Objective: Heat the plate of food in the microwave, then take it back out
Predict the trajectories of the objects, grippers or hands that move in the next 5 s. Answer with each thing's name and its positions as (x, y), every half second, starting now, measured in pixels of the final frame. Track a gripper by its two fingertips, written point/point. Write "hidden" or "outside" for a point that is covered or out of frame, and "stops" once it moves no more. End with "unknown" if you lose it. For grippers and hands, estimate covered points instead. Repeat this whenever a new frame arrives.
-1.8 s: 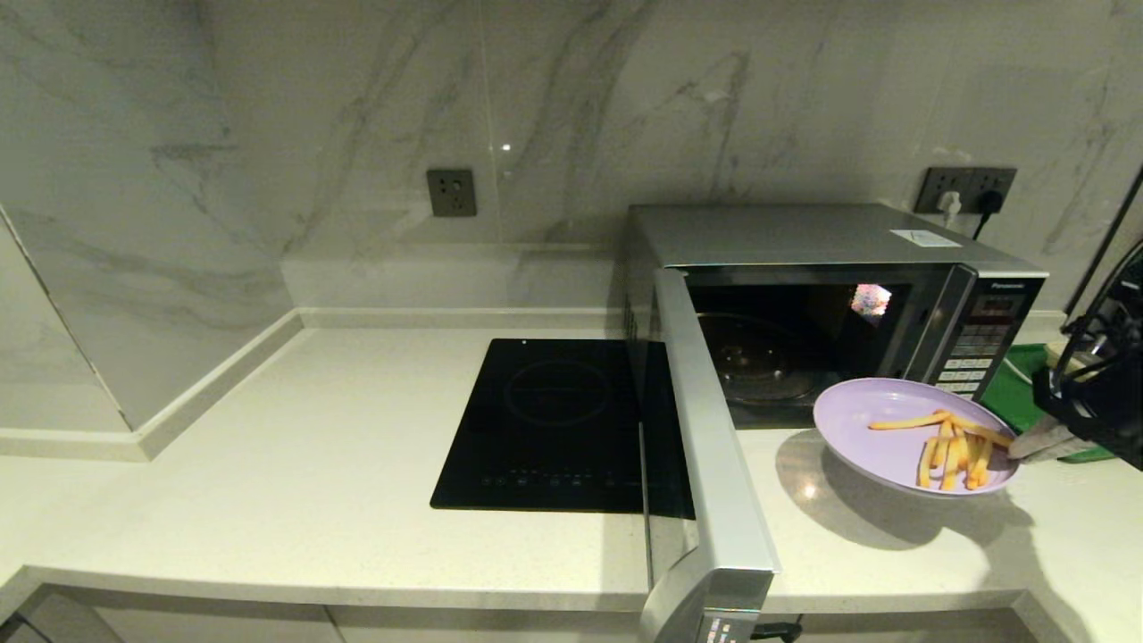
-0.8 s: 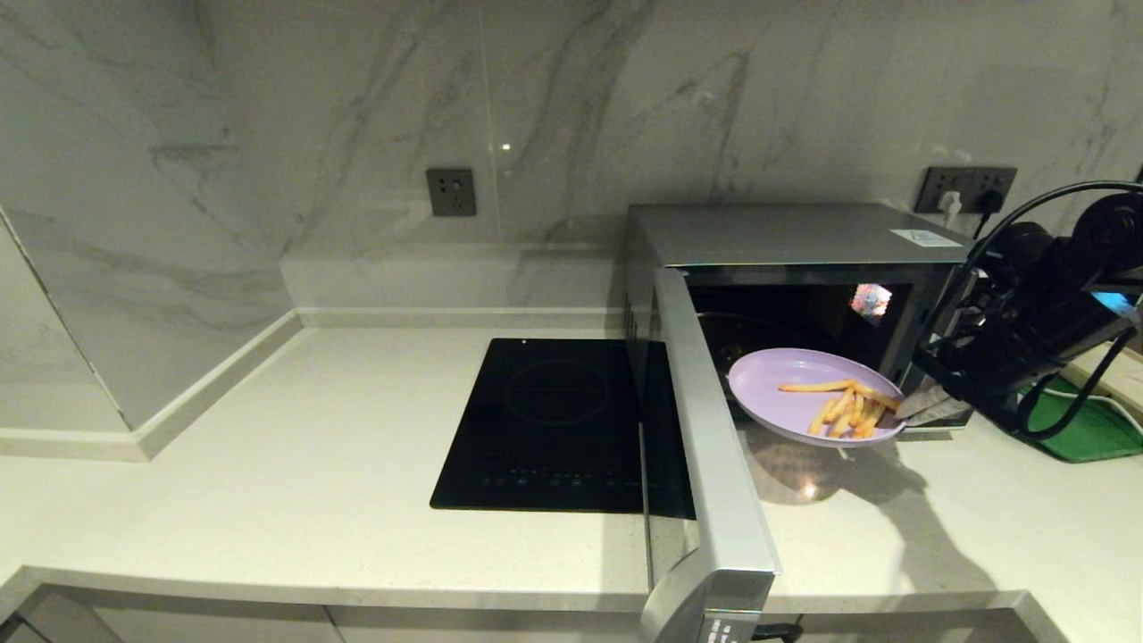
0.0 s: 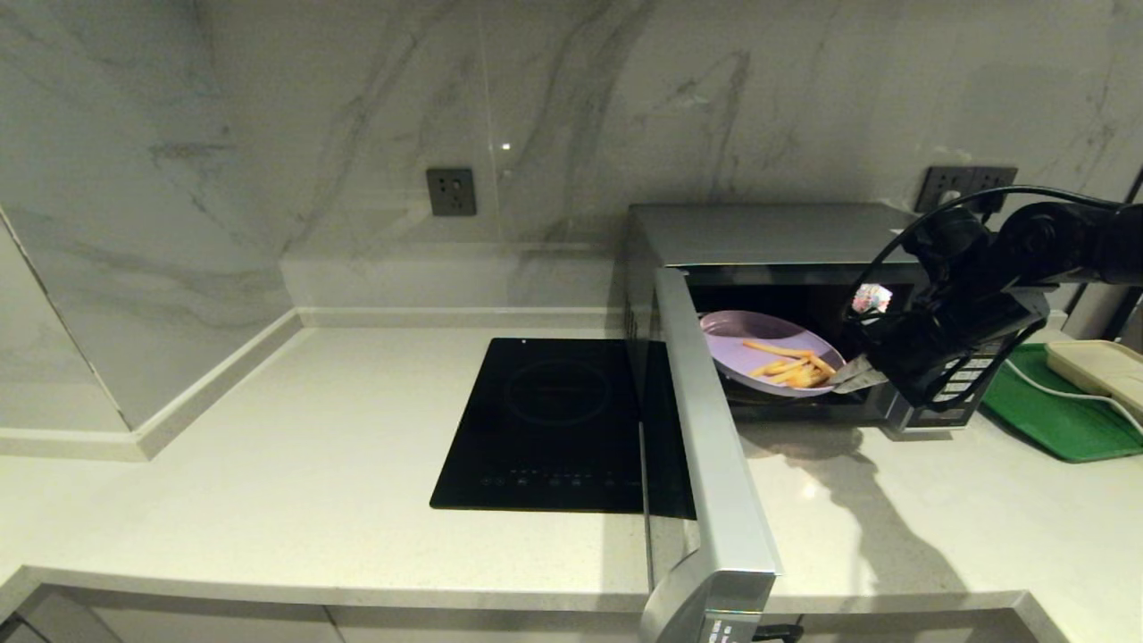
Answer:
robot's right gripper: (838, 392)/(839, 394) (825, 387)/(826, 389) (815, 383)/(816, 384) (813, 388)/(814, 390) (812, 392)/(813, 393) (810, 396)/(811, 397) (810, 399)/(811, 400) (804, 390)/(813, 401) (798, 371)/(827, 408) (830, 364)/(871, 412) (913, 365)/(940, 392)

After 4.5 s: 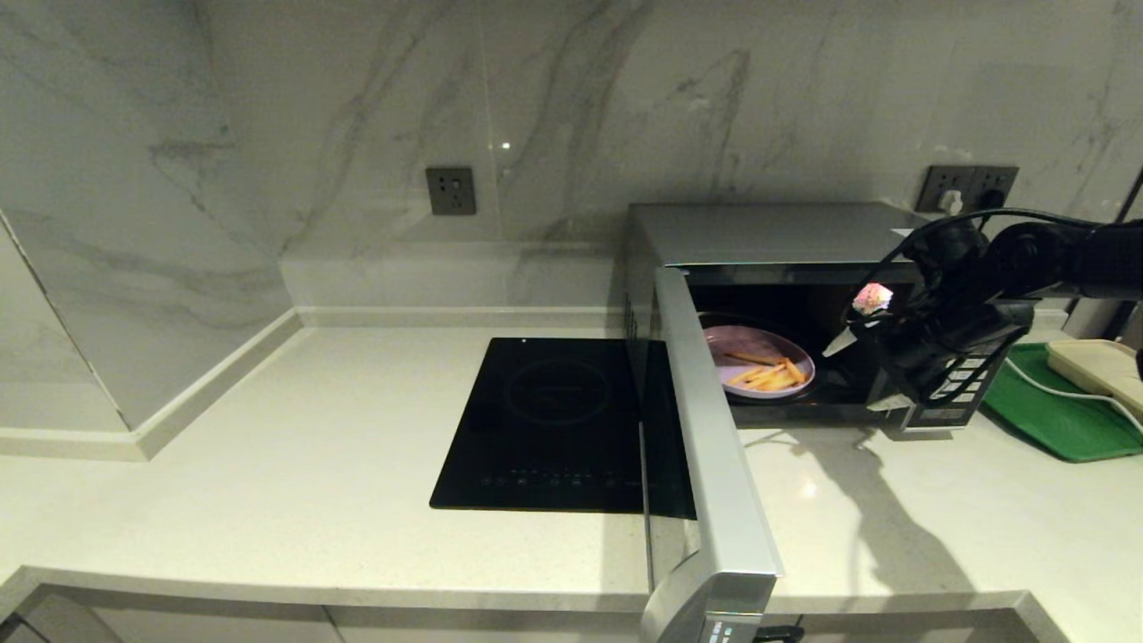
silver and black microwave door: (695, 472) (695, 472) (695, 472) (695, 472) (695, 472) (695, 472) (695, 472) (702, 472) (741, 472) (791, 452) (840, 432)
robot's right gripper: (832, 363)/(874, 412) (925, 368)/(948, 391) (1061, 422)/(1064, 424) (1049, 420)/(1051, 420) (962, 384)/(963, 383) (810, 400)/(811, 399) (720, 429)/(722, 428) (698, 444)/(701, 443) (692, 454)/(694, 453) (777, 419)/(780, 419) (854, 391)/(857, 392)

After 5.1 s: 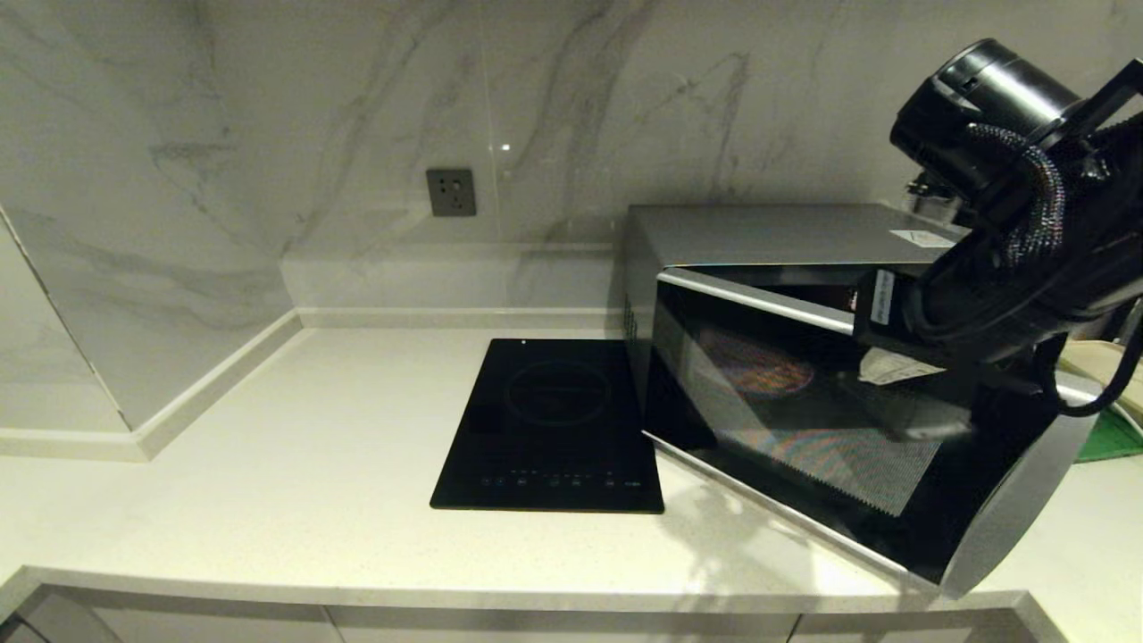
silver and black microwave door: (854, 427) (834, 383) (818, 363) (822, 366) (820, 364) (815, 358) stops
robot's right gripper: (872, 384)/(875, 385) (946, 368)/(949, 370) (948, 347)/(950, 348) (930, 331)/(932, 332) (931, 324)/(932, 326) (930, 307)/(932, 309) (930, 304)/(931, 305) (920, 295)/(922, 296) (910, 290)/(911, 291) (924, 292)/(925, 294) (1082, 345)/(1083, 348)

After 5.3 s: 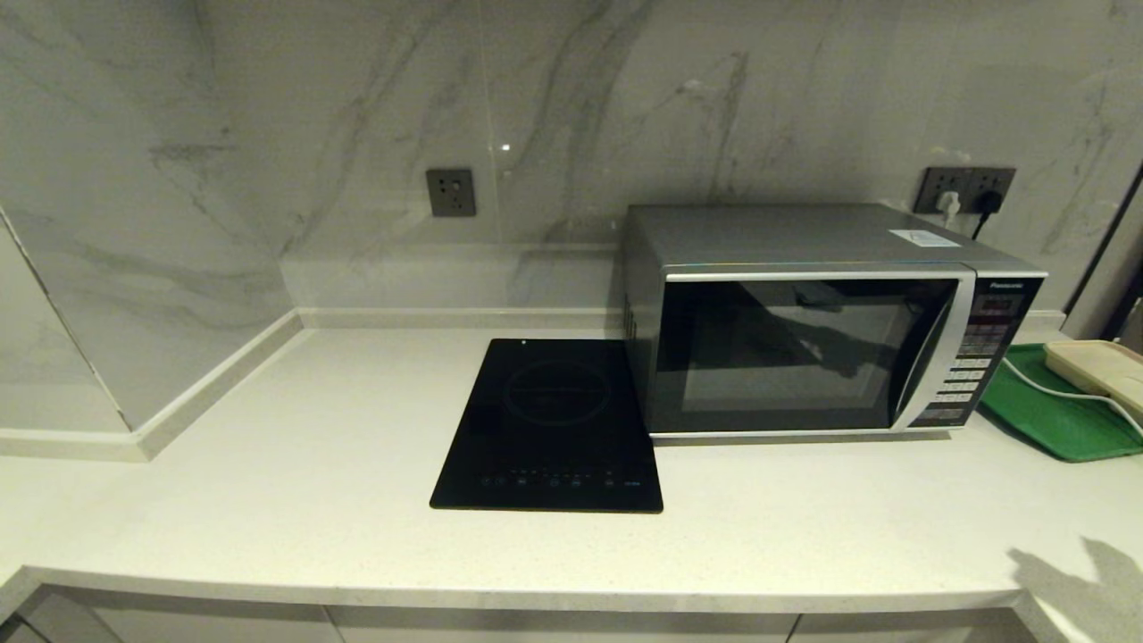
robot's right gripper: outside outside outside (1081, 484)/(1081, 486) (1033, 470)/(1033, 471) (1013, 467)/(1013, 469) (963, 446)/(963, 448) (971, 439)/(970, 440) (974, 442)/(973, 444) (983, 421)/(983, 422) (1046, 425)/(1047, 426)

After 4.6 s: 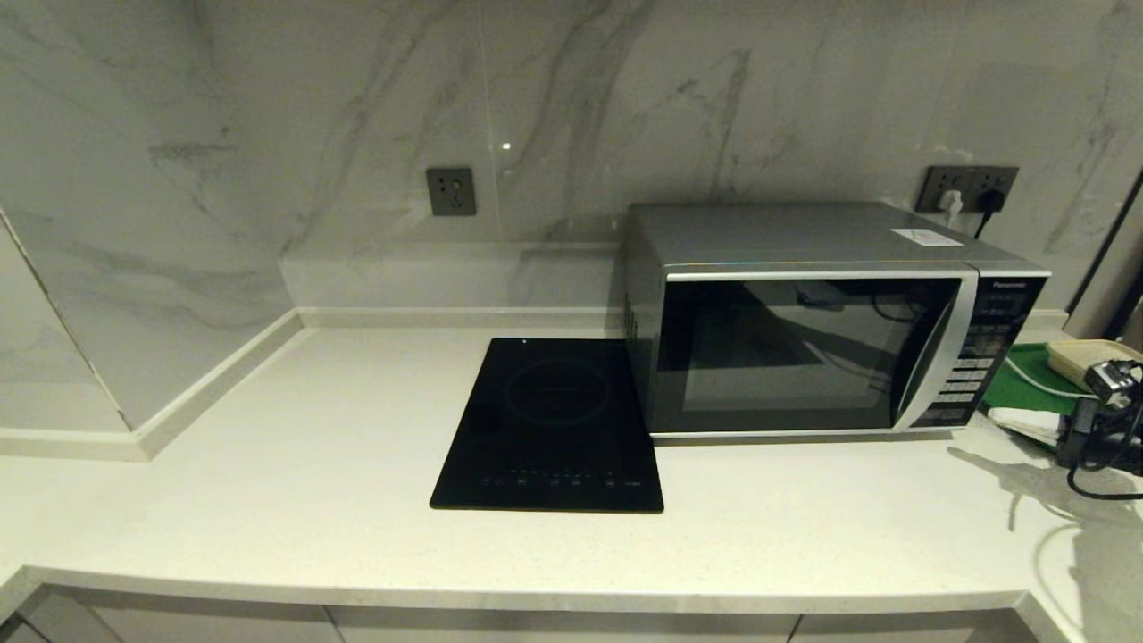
robot's right gripper: (990, 419)/(990, 420) (1062, 439)/(1063, 440) (1050, 462)/(1051, 463) (1030, 426)/(1031, 427) (982, 423)/(984, 424) (966, 426)/(967, 427) (955, 428)/(956, 429) (952, 423)/(953, 424) (950, 423)/(951, 424) (954, 426)/(955, 427) (1012, 443)/(1013, 444)

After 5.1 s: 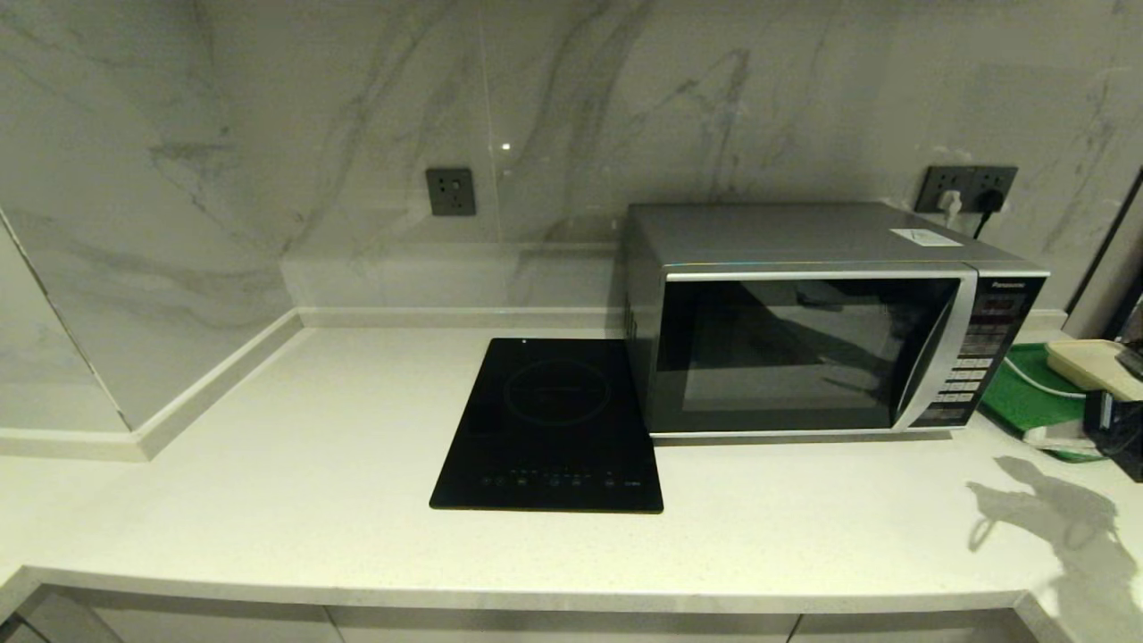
robot's right gripper: (1025, 443)/(1026, 444) (1117, 411)/(1119, 412) (1007, 384)/(1009, 384) outside outside outside outside outside outside outside outside

